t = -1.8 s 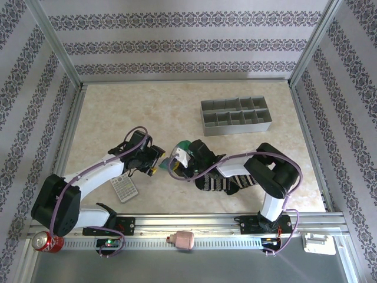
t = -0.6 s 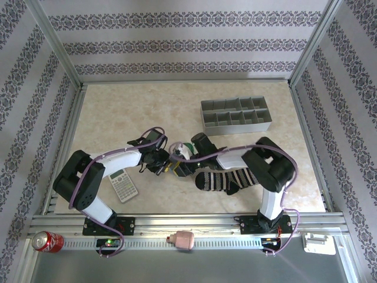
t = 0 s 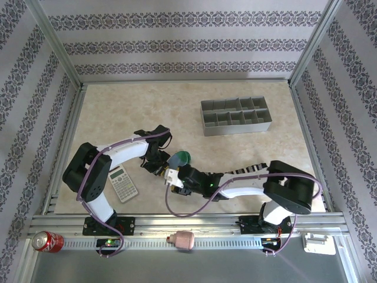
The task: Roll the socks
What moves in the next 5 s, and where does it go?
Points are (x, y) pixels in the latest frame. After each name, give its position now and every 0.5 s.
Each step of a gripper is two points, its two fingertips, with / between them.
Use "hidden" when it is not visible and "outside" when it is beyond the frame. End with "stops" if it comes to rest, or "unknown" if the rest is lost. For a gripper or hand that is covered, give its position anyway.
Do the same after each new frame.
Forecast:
robot's left gripper: (163, 173)/(164, 171) (163, 173)/(164, 171) (160, 174)/(167, 166) (153, 166)/(161, 152) (155, 163)/(161, 152) (161, 168)/(169, 158) (167, 166)/(175, 155) (170, 163)/(171, 163) (165, 174)/(166, 173) stops
robot's right gripper: (173, 185)/(177, 173) (167, 178)/(169, 170) (169, 174)/(169, 174) (170, 172)/(171, 172) (173, 170)/(174, 170) (177, 168)/(178, 168) (179, 167)/(180, 167) (179, 166)/(179, 166) (181, 182)/(185, 173) (174, 182)/(177, 170) (173, 175)/(173, 173)

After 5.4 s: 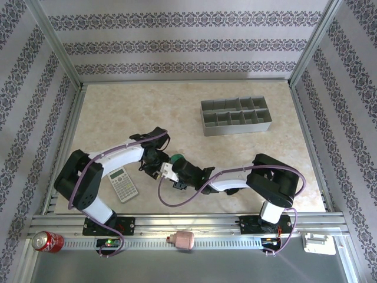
robot's left gripper: (158, 175)/(166, 166) (153, 168)/(161, 155) (162, 168)/(169, 158) (166, 170)/(172, 162) (164, 172)/(165, 171) (164, 174)/(165, 172) (164, 173)/(165, 171) (155, 175)/(160, 166) (146, 173)/(153, 157) (158, 167)/(164, 155) (164, 166)/(170, 155)
robot's right gripper: (173, 175)/(174, 173) (174, 173)/(175, 171) (175, 171)/(175, 170) (175, 170)/(176, 170) (172, 175)/(174, 172) (179, 184)/(183, 172) (171, 179)/(172, 169) (169, 173)/(170, 172) (170, 169)/(170, 167) (171, 165)/(171, 164) (173, 163)/(174, 163)

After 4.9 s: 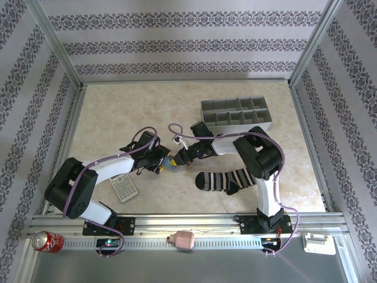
blue and green sock: (171, 164) (174, 165) (176, 170) (176, 170) (174, 167) (178, 164) (184, 160) (186, 156) (199, 142) (216, 123) (213, 120)
robot's left gripper: (163, 166)/(169, 155) (167, 166)/(171, 158) (169, 168)/(171, 166) (167, 170)/(169, 167) (167, 170)/(169, 167) (157, 164)/(165, 152) (148, 151)/(156, 137) (168, 153)/(176, 140) (172, 154)/(180, 140) (164, 148)/(172, 136) (159, 154)/(166, 142)
robot's right gripper: (173, 164)/(173, 163) (174, 165)/(175, 165) (178, 174)/(182, 168) (179, 181)/(183, 167) (175, 175)/(177, 165) (178, 169)/(179, 167) (189, 165)/(191, 163) (189, 161)/(191, 160) (196, 152)/(198, 151) (218, 115)/(220, 115) (214, 120)/(216, 120)

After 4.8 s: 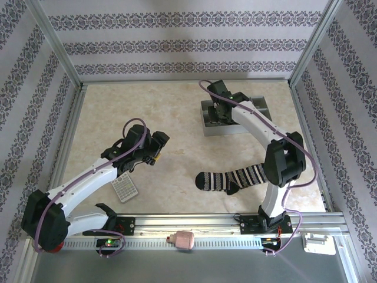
black and white striped sock: (234, 179) (234, 179) (234, 179) (234, 179) (234, 179) (234, 179) (232, 179) (231, 178) (221, 176) (197, 172) (174, 167)
robot's left gripper: (160, 153)/(168, 140) (158, 155)/(165, 143) (157, 156)/(164, 143) (157, 156)/(164, 143) (155, 145)/(163, 135) (149, 135)/(159, 128) (152, 136)/(161, 131) (193, 166)/(200, 165) (209, 182)/(217, 182) (170, 166)/(177, 164) (159, 142)/(165, 141)
robot's right gripper: (217, 118)/(219, 118) (208, 121)/(211, 121) (209, 123)/(211, 123) (209, 123)/(211, 124) (208, 122)/(211, 124) (207, 117)/(216, 124) (218, 116)/(225, 121) (232, 171)/(241, 176) (222, 165)/(231, 172) (188, 167)/(198, 173) (170, 170)/(181, 172)

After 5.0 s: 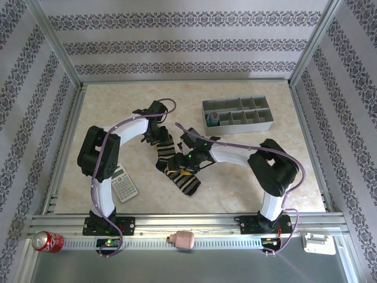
black and white striped sock: (174, 167) (174, 166) (174, 165) (175, 159) (177, 154) (178, 152) stops
robot's left gripper: (159, 143)/(165, 141) (161, 134)/(170, 132) (158, 175)/(165, 169) (163, 168)/(169, 162) (161, 146)/(170, 139) (160, 175)/(165, 169) (163, 176)/(167, 171) (163, 170)/(167, 165) (159, 170)/(163, 165) stops
robot's right gripper: (170, 170)/(181, 173) (188, 170)/(197, 168) (185, 181)/(193, 180) (177, 181)/(185, 179) (186, 167)/(195, 157) (194, 191)/(191, 174) (187, 187)/(185, 180) (182, 172)/(182, 169) (180, 174)/(180, 174) (178, 172)/(178, 172) (181, 184)/(182, 174)

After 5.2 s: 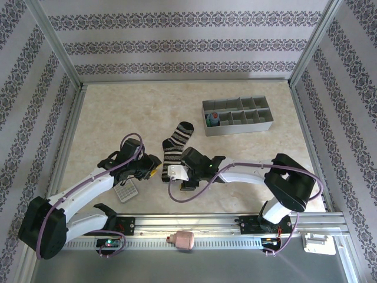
robot's left gripper: (156, 170)/(160, 164) (155, 171)/(158, 165) (153, 172)/(157, 166) (160, 168)/(162, 164) (163, 166)/(165, 162) (164, 162)/(164, 161) (162, 164)/(162, 164) (162, 164)/(162, 163) (151, 159)/(155, 153) (157, 165)/(160, 158) (156, 163)/(160, 155)
robot's right gripper: (181, 185)/(181, 172) (177, 179)/(177, 173) (175, 174)/(175, 173) (173, 173)/(173, 173) (173, 171)/(173, 171) (172, 171)/(175, 169) (178, 177)/(179, 163) (172, 167)/(172, 164) stops

